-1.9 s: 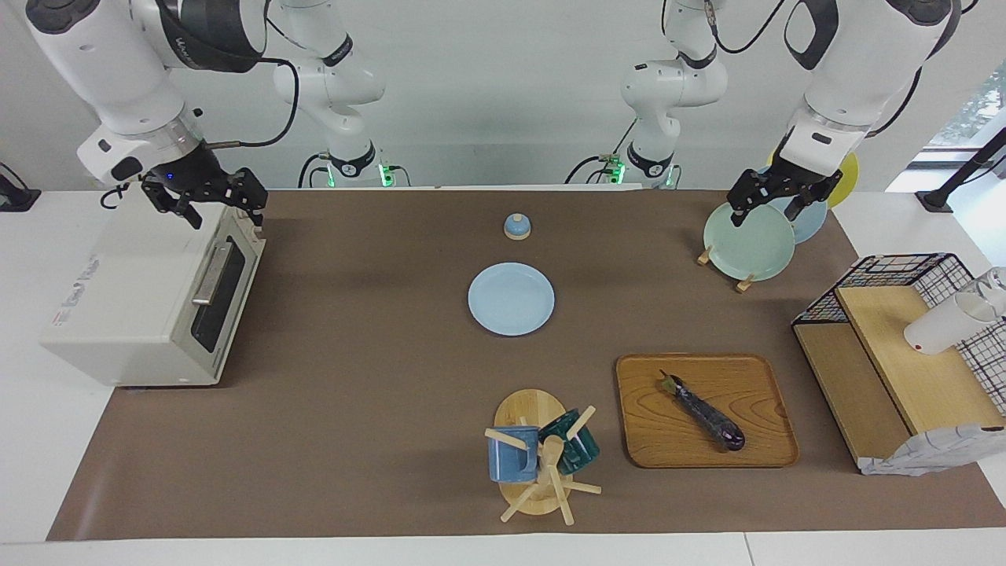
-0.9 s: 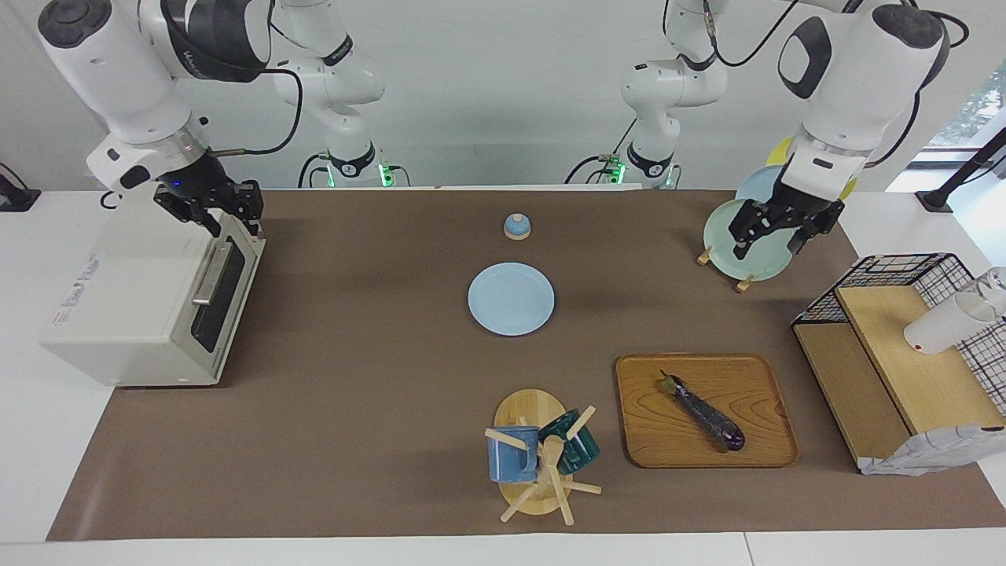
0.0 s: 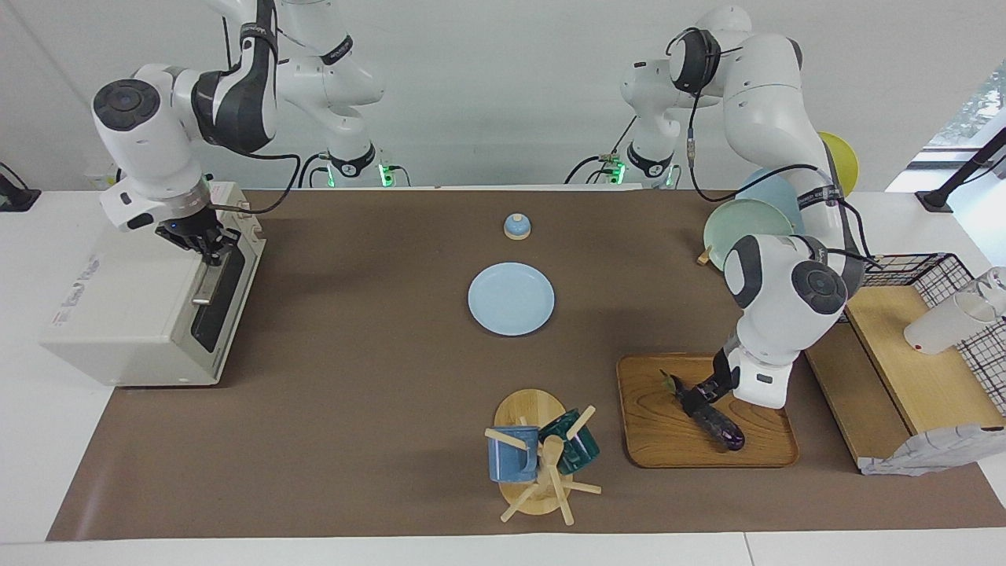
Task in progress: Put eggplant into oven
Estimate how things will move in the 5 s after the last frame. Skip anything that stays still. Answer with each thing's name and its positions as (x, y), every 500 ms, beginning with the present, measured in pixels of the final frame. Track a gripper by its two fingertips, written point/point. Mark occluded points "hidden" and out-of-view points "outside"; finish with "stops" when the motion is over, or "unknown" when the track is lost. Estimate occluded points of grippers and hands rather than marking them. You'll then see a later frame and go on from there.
dark purple eggplant: (707, 415) (707, 415) (707, 415) (704, 412) (635, 342) (555, 297) (525, 297) (516, 299) stops
oven door with glass window: (222, 296) (223, 296) (239, 304) (258, 316) (268, 319) stops
robot's left gripper: (694, 409)/(727, 388) (702, 421)/(729, 395) (702, 419)/(717, 402) (696, 414)/(706, 405) (628, 335)/(642, 328) (538, 296)/(552, 294) (514, 300)/(528, 299) (547, 298)/(589, 290) (676, 292)/(724, 285) (716, 252)/(766, 247) (727, 222)/(779, 216)
robot's right gripper: (213, 261)/(213, 261) (226, 263)/(227, 263) (294, 300)/(294, 300) (314, 318)/(314, 318) (326, 324)/(326, 324) (350, 317)/(366, 320) (363, 314)/(384, 317) (380, 312)/(401, 315) (495, 295)/(516, 297) (554, 300)/(573, 302) (541, 307)/(561, 309)

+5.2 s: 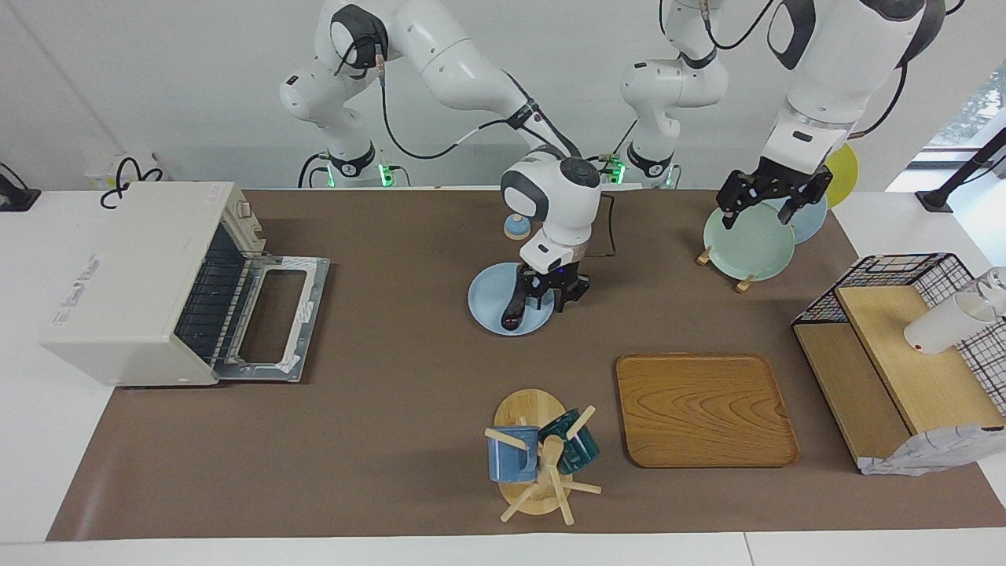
dark purple eggplant: (514, 299) (489, 296) (383, 302) (283, 296) (223, 309) (224, 308) (229, 307) (229, 307) (229, 307) (220, 305) (201, 301)
light blue plate: (511, 299) (485, 297) (390, 300) (291, 292) (233, 304) (221, 306) (220, 305) (220, 305) (220, 305) (211, 304) (195, 301)
oven door with glass window: (275, 318) (275, 318) (275, 318) (275, 318) (275, 318) (275, 318) (275, 318) (275, 318) (275, 318) (262, 312) (237, 302)
robot's right gripper: (539, 309)/(558, 311) (529, 299)/(530, 299) (442, 303)/(443, 303) (321, 291)/(322, 291) (266, 304)/(267, 304) (260, 300)/(267, 300) (291, 296)/(311, 296) (327, 312)/(328, 312) (321, 323)/(322, 323) (317, 322)/(318, 322) (264, 297)/(265, 297)

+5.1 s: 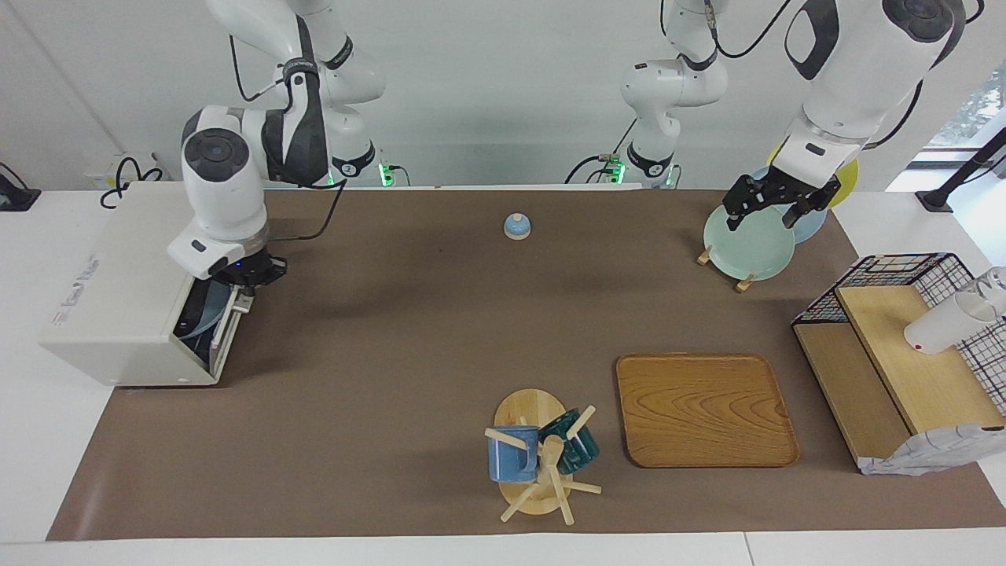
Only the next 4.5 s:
robot's right gripper: (248, 291)/(248, 291) (209, 266)/(218, 266) (198, 237)/(219, 236) (195, 235)/(250, 232) (203, 224)/(257, 221) (196, 226)/(250, 225) (184, 219)/(240, 220) stops

